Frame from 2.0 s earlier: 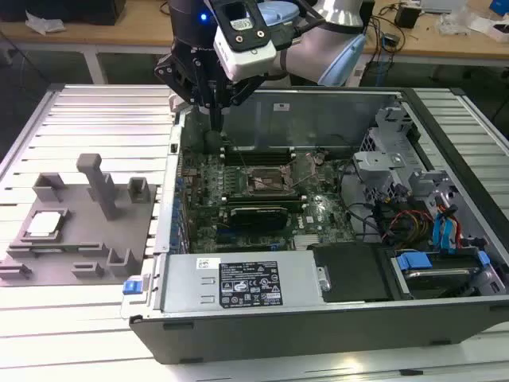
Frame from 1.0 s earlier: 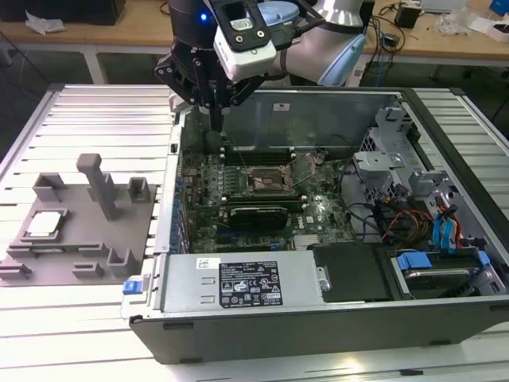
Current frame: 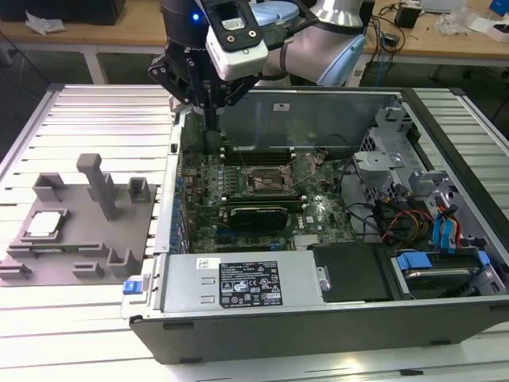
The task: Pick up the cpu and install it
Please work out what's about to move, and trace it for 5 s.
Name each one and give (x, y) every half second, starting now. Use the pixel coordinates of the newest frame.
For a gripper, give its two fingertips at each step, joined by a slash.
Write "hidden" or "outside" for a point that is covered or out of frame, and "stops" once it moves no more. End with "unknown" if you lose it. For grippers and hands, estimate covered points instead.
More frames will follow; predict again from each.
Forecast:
gripper: (213, 130)/(213, 130) (206, 130)/(206, 130) (200, 130)/(200, 130) (191, 130)/(191, 130) (183, 131)/(182, 131) (177, 131)/(177, 131) (171, 131)/(171, 131) (166, 131)/(165, 131) (162, 131)/(162, 131) (159, 132)/(158, 132) (154, 132)/(154, 132)

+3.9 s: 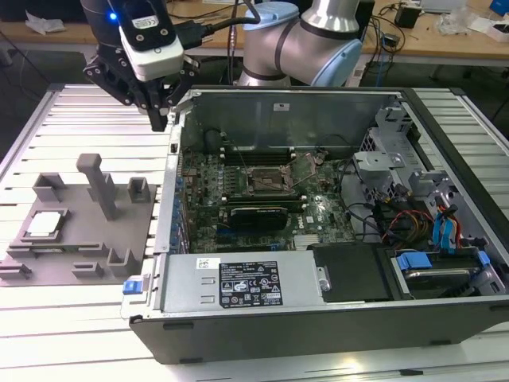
gripper: (163, 131)/(162, 131) (159, 132)/(159, 132) (155, 132)/(155, 132) (151, 132)/(151, 132) (147, 132)/(147, 132) (140, 133)/(139, 133) (130, 133)/(130, 133) (121, 134)/(120, 134) (110, 134)/(110, 134) (100, 134)/(100, 134) (89, 135)/(88, 135)

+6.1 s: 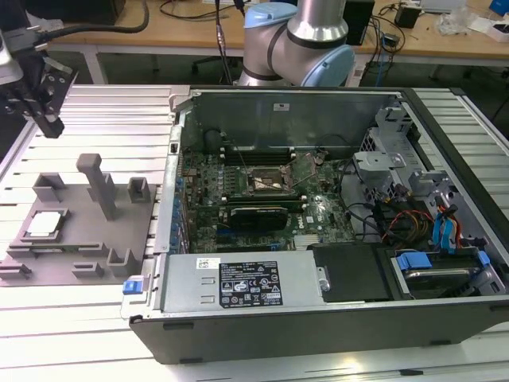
gripper: (61, 138)/(61, 138) (50, 140)/(50, 140) (40, 143)/(39, 143) (33, 146)/(33, 146) (34, 151)/(33, 151) (36, 158)/(35, 158) (36, 163)/(36, 163) (35, 166)/(35, 166) (35, 168)/(34, 168) stops

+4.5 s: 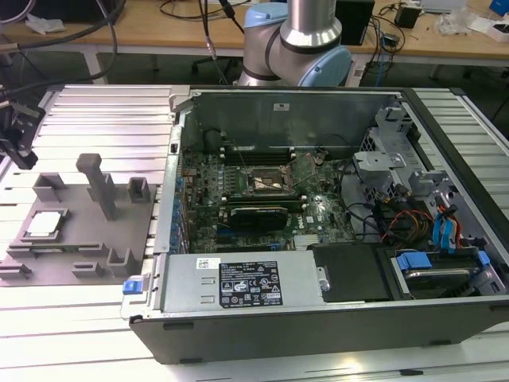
gripper: (35, 169)/(35, 169) (35, 170)/(34, 170) (35, 171)/(34, 171) (35, 171)/(34, 171) (35, 172)/(34, 172) (39, 180)/(38, 180) (42, 185)/(41, 185) (44, 189)/(44, 189) (46, 191)/(46, 191) (49, 195)/(48, 195) (51, 199)/(51, 199)

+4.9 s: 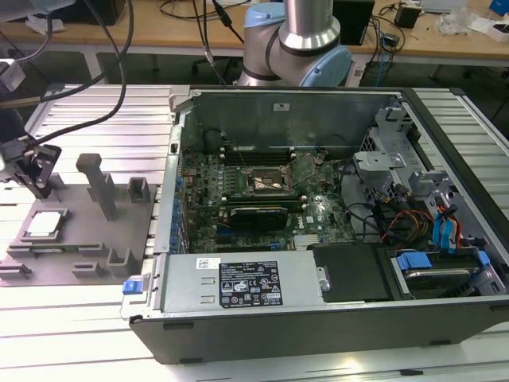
gripper: (50, 198)/(50, 198) (53, 202)/(52, 202) (51, 206)/(50, 206) (47, 209)/(47, 209) (46, 214)/(45, 214) (47, 218)/(46, 218) (47, 221)/(47, 221) (47, 221)/(46, 221) (56, 221)/(37, 221) (61, 221)/(31, 221) (64, 224)/(31, 223)

